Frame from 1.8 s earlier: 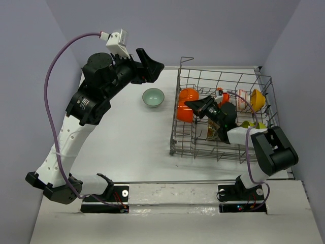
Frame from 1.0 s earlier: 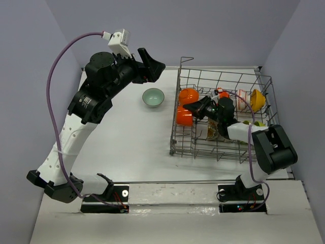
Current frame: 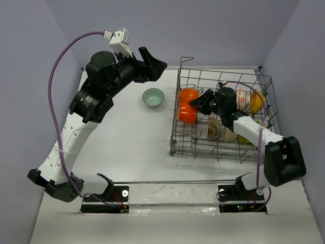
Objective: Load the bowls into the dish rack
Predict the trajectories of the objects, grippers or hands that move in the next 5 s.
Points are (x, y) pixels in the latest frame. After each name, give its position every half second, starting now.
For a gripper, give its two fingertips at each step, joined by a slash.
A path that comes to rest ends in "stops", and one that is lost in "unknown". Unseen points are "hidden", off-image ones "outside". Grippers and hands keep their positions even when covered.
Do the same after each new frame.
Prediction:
pale green ceramic bowl: (153, 98) (153, 98) (153, 98) (153, 98) (153, 98) (153, 98) (153, 98) (153, 98) (153, 98) (150, 93) (148, 85)
robot's left gripper: (149, 64)/(166, 64) (150, 64)/(167, 64) (150, 64)/(167, 64) (147, 66)/(164, 65) (135, 73)/(150, 67) (135, 84)/(147, 79) (135, 90)/(146, 86) (137, 98)/(147, 95) (142, 102)/(146, 101) (142, 101)/(142, 100) (135, 78)/(136, 78)
robot's right gripper: (191, 103)/(193, 105) (193, 103)/(196, 105) (202, 109)/(205, 111) (204, 108)/(207, 109) (209, 96)/(214, 99) (214, 97)/(221, 99) (215, 100)/(222, 102) (215, 101)/(222, 103) (215, 101)/(222, 103) (213, 99)/(220, 100) (185, 94)/(193, 91)

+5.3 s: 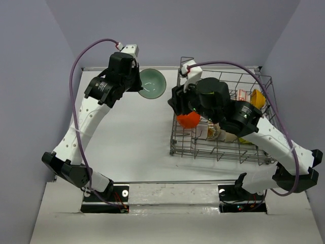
pale green ceramic bowl: (151, 84) (156, 90) (157, 92) (157, 90) (161, 93) (165, 97) (166, 101) (171, 100) (186, 101) (204, 104) (218, 101)
robot's left gripper: (139, 83)/(140, 83) (145, 91)/(146, 91) (144, 93)/(146, 93) (145, 88)/(147, 88) (151, 90)/(153, 90) (154, 94)/(156, 94) (154, 96)/(155, 96) (151, 86)/(164, 90) (164, 82)/(180, 87) (180, 76)/(196, 82) (170, 65)/(189, 70)
robot's right gripper: (168, 100)/(176, 95) (155, 114)/(162, 106) (155, 108)/(162, 100) (154, 111)/(160, 104) (153, 112)/(160, 104) (154, 111)/(159, 104) (155, 111)/(155, 110) (159, 108)/(160, 108) (174, 108)/(174, 108) (189, 111)/(190, 110) (197, 109)/(197, 108)

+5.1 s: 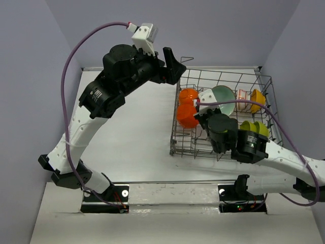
pale green ceramic bowl: (221, 101) (221, 104) (208, 111) (201, 117) (195, 125) (193, 127) (190, 128) (189, 130) (188, 131) stops
robot's left gripper: (165, 62)/(185, 67) (154, 63)/(174, 67) (154, 70)/(174, 74) (156, 72)/(176, 77) (157, 71)/(176, 76) (158, 71)/(178, 76) (159, 72)/(178, 76) (159, 72)/(179, 77) (161, 73)/(181, 77) stops
robot's right gripper: (203, 104)/(204, 104) (214, 99)/(214, 99) (198, 112)/(199, 112) (195, 112)/(195, 112) (189, 123)/(189, 123) (186, 125)/(186, 125) (185, 125)/(186, 125) (185, 125)/(185, 125) (185, 127)/(185, 127) (184, 127)/(184, 127) (188, 124)/(189, 126)

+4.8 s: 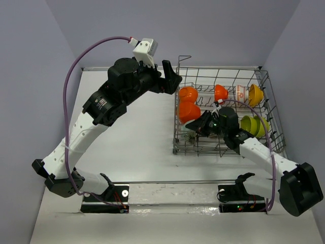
robot's right gripper: (186, 126)/(187, 126) (188, 124)/(191, 125) (191, 123)/(194, 125) (193, 124)/(196, 125) (194, 124)/(198, 126) (195, 123)/(200, 125) (195, 122)/(200, 124) (196, 122)/(202, 123) (199, 127)/(206, 128) (200, 128)/(207, 129) (200, 118)/(211, 119)

